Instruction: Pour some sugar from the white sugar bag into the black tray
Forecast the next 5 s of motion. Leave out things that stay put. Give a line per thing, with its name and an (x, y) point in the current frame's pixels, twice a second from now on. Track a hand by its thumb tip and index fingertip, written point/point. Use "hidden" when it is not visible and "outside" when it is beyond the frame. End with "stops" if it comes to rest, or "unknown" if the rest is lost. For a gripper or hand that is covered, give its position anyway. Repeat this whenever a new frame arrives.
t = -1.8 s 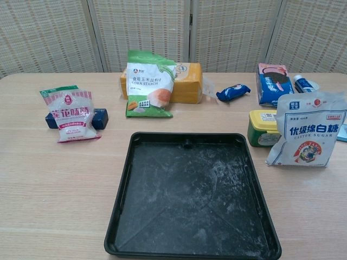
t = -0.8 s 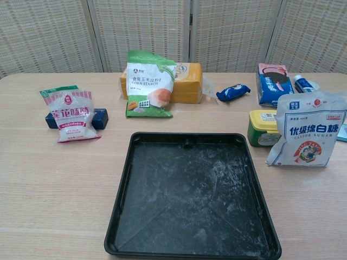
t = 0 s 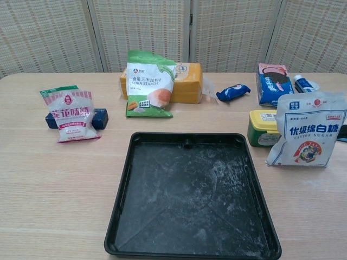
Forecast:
white sugar bag: (308, 131) (312, 140) (316, 168) (318, 190) (318, 190) (318, 190) (316, 190) (308, 186) (294, 175) (290, 172) (291, 173)
five-fingered robot hand: (346, 168)/(332, 130) outside outside (346, 198)/(335, 157) outside (346, 171)/(327, 124) (346, 192)/(314, 142) (341, 203)/(286, 146) (326, 194)/(268, 138) (335, 187)/(279, 139) (346, 191)/(294, 146)

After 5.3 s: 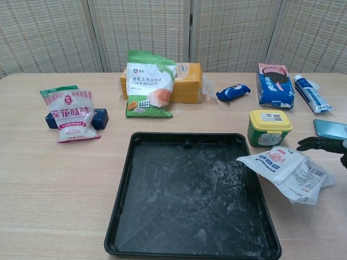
white sugar bag: (291, 173) (291, 173) (291, 173) (291, 174) (291, 176) (296, 178) (316, 176) (307, 149) (280, 129) (258, 127) (249, 127)
five-fingered robot hand: (346, 195)/(297, 149) (331, 192)/(279, 144) (321, 191)/(272, 145) (319, 192)/(270, 150) (321, 191)/(268, 155) (323, 190)/(277, 161) (336, 183)/(302, 155) (327, 152)/(297, 125) (298, 131)/(273, 104) (275, 125)/(250, 101) (268, 122)/(242, 101)

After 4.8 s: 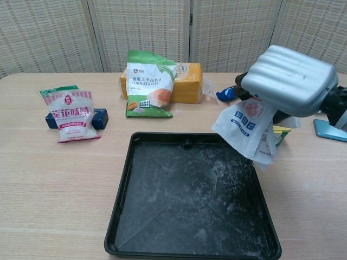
white sugar bag: (252, 126) (246, 127) (250, 126) (259, 133) (269, 136) (295, 138) (330, 151) (345, 162) (341, 164) (338, 162) (338, 162)
five-fingered robot hand: (270, 122)/(245, 101) (265, 122)/(239, 101) (268, 122)/(243, 101) (273, 135)/(258, 109) (280, 143)/(271, 114) (306, 147)/(296, 117) outside outside outside (346, 168)/(339, 128) outside

